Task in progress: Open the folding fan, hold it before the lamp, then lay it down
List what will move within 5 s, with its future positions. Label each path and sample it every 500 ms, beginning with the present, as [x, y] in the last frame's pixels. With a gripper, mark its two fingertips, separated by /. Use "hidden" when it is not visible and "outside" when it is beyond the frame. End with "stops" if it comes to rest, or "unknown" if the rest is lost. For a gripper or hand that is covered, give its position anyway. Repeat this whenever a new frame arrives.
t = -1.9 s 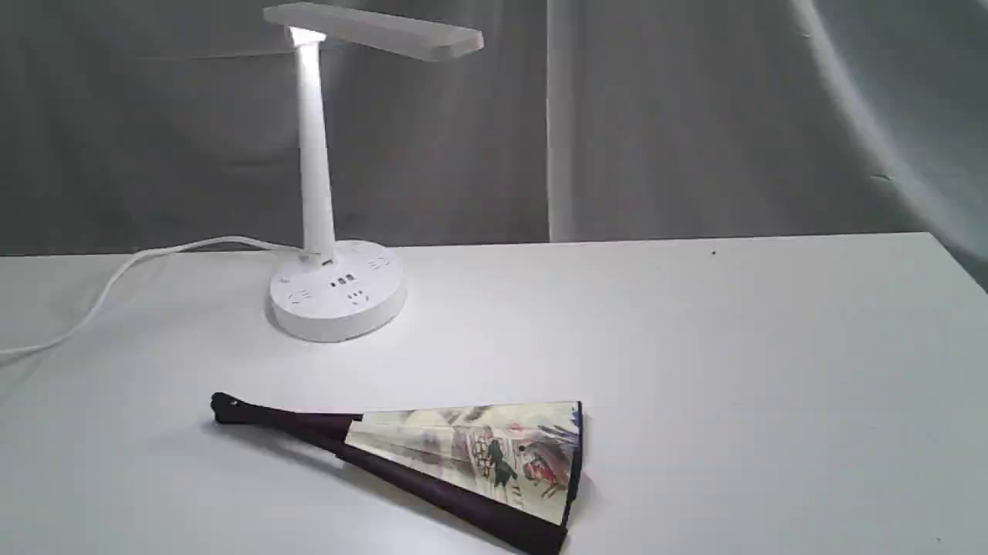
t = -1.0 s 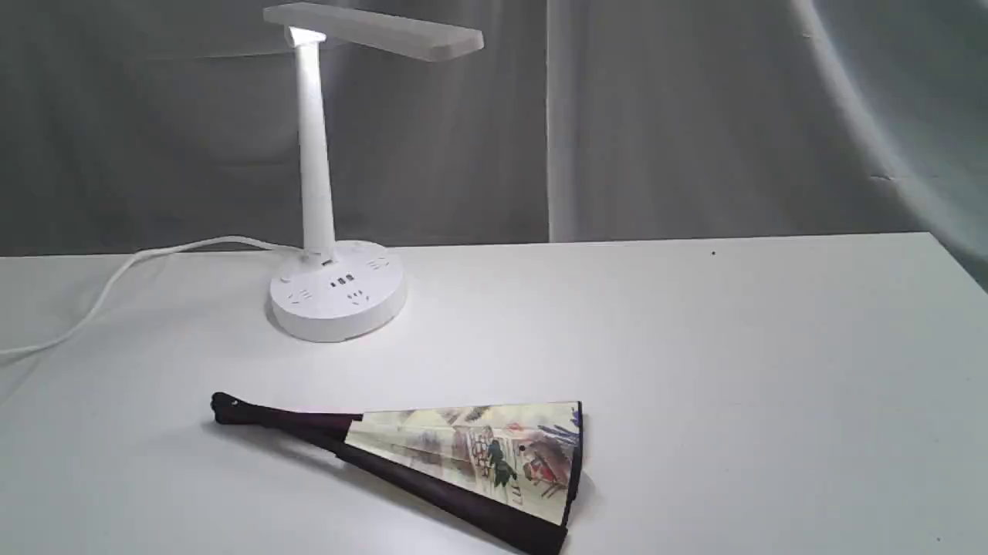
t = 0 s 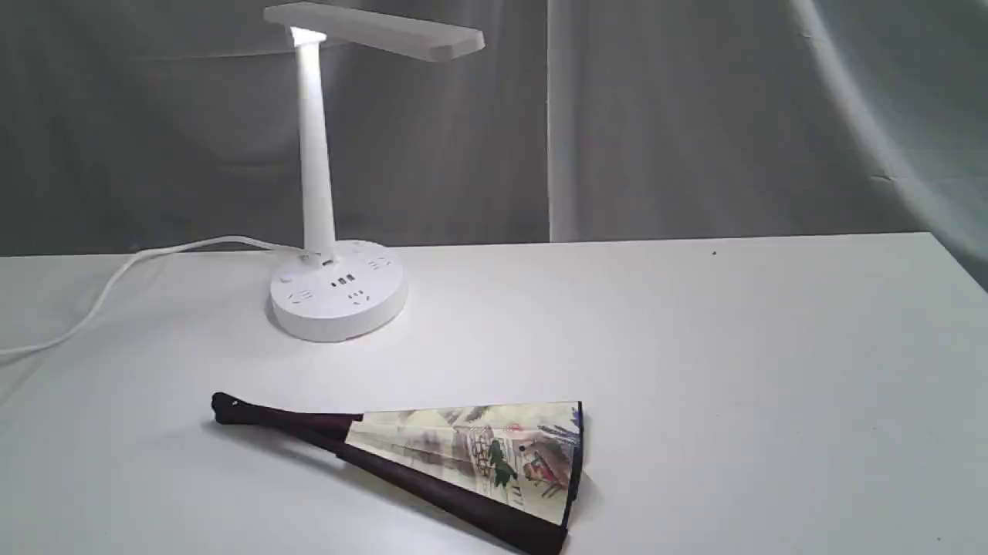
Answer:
robot's left gripper: outside outside outside outside outside [36, 406]/[36, 406] [75, 433]/[75, 433] [93, 410]/[106, 409] [208, 346]/[254, 347] [313, 350]/[356, 368] [372, 406]/[427, 449]
robot's right gripper: outside outside outside outside outside outside [986, 349]/[986, 349] stops

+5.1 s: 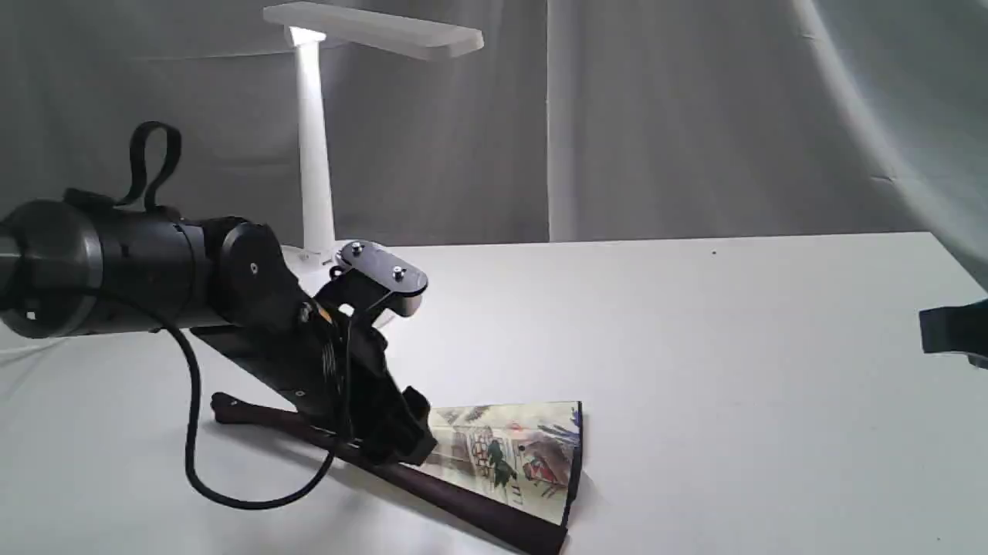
painted paper folding fan: [445, 458] [445, 458] [445, 458] [447, 450] [444, 434] [442, 426] [442, 426] [442, 426] [442, 426] [439, 421] [432, 408]
robot's left gripper: [375, 411]/[430, 455] [368, 390]/[416, 438] [374, 399]/[421, 446] [378, 427]/[423, 468] [372, 448]/[426, 448] [391, 431]/[449, 429] [340, 449]/[386, 480] [296, 464]/[340, 513] [245, 493]/[307, 548] [258, 542]/outside outside/[408, 520]

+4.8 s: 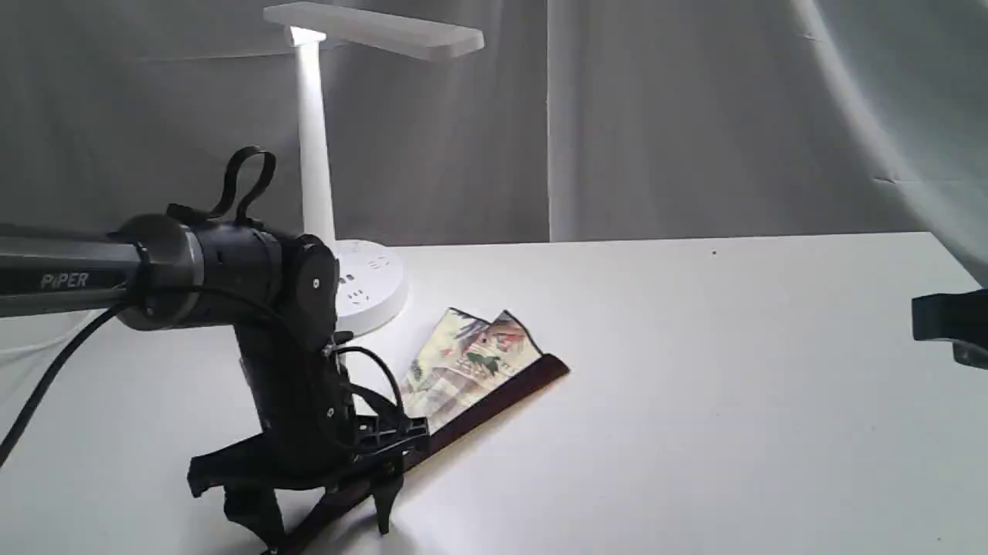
robot's left gripper: [290, 548]/[386, 529] [343, 544]/[436, 513] [283, 494]/[360, 501] [289, 418]/[292, 418] [144, 460]/[144, 460] [119, 496]/[119, 496] [136, 487]/[136, 487] [146, 487]/[147, 487] [159, 496]/[160, 496] stops
robot's right gripper: [966, 348]/[966, 348] [945, 346]/[945, 346] [853, 372]/[853, 372] [769, 466]/[769, 466] [638, 498]/[638, 498] [503, 437]/[517, 449] [423, 425]/[455, 464] [438, 429]/[471, 467] [421, 413]/[449, 455] [422, 418]/[452, 459] [408, 409]/[436, 448]

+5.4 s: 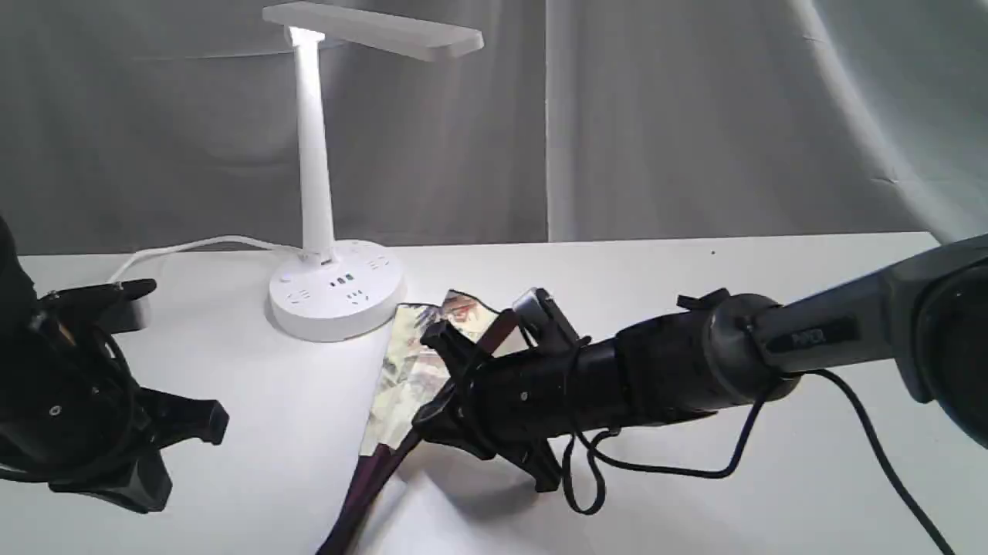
painted paper folding fan: [418, 395] [409, 395] [436, 367] [462, 340] [491, 336] [520, 338] [520, 351] stops
robot's left gripper: [163, 496]/[163, 496] [163, 494]/[164, 494] [176, 490]/[182, 490] [229, 455]/[285, 448] [232, 458]/[239, 459] [254, 478]/[259, 480] [277, 387]/[282, 389] [226, 381]/[231, 382] [278, 345]/[282, 345] [302, 411]/[345, 387] [401, 358]/[420, 302]
robot's right gripper: [418, 423]/[426, 432] [406, 421]/[410, 426] [415, 340]/[418, 345] [492, 339]/[495, 343] [541, 365]/[543, 370] [550, 362]/[553, 367] [553, 375]/[555, 380] stops

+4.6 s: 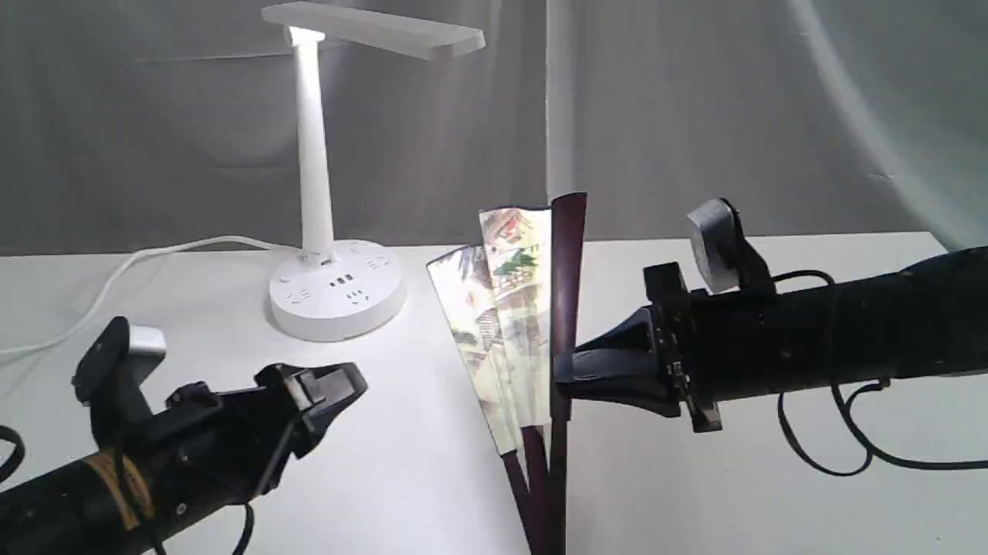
painted paper folding fan: [519, 347] [519, 347] [519, 344] [520, 343] [526, 349] [530, 351] [533, 344] [538, 335] [553, 318] [560, 299] [547, 280]
robot's left gripper: [323, 414]/[367, 379] [420, 347]/[433, 289] [474, 332]/[474, 271] [486, 321]/[485, 297] [487, 312]/[487, 309] [494, 321]/[494, 318] [494, 318]/[493, 316] [480, 308]/[480, 306] [448, 305]/[448, 302] [377, 340]/[376, 337] [321, 341]/[320, 339]
robot's right gripper: [553, 375]/[555, 379] [553, 375]/[555, 379] [553, 377]/[555, 381] [553, 378]/[555, 382] [548, 365]/[557, 381] [544, 320]/[560, 354] [562, 305]/[567, 314] [574, 304]/[579, 312] [661, 272]/[664, 280] [722, 257]/[725, 266] [775, 240]/[777, 249]

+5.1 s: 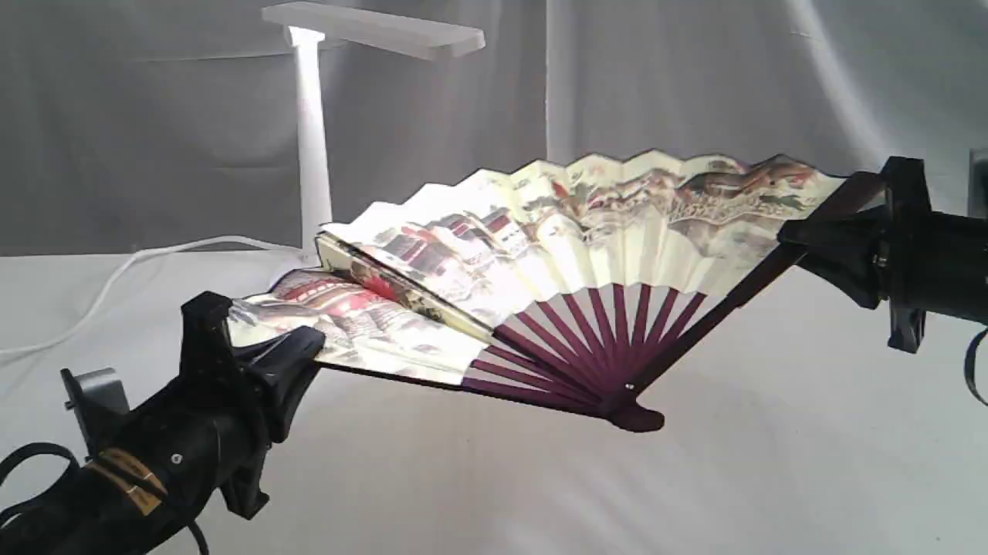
painted paper folding fan: [545, 277] [552, 273] [559, 268] [552, 267] [535, 248] [503, 213] [472, 182] [449, 170] [426, 175] stops
robot's left gripper: [315, 344]/[314, 341] [307, 358]/[306, 355] [317, 365]/[316, 361] [305, 363]/[305, 360] [282, 335]/[281, 332] [253, 298]/[251, 294] [189, 268]/[187, 265] [140, 261]/[137, 257] [111, 282]/[108, 278] stops
robot's right gripper: [785, 237]/[787, 246] [807, 231]/[808, 241] [834, 233]/[835, 243] [833, 238]/[834, 248] [831, 220]/[830, 231] [831, 196]/[829, 208] [810, 162]/[809, 174] [807, 131]/[805, 144] [779, 134]/[777, 148] stops

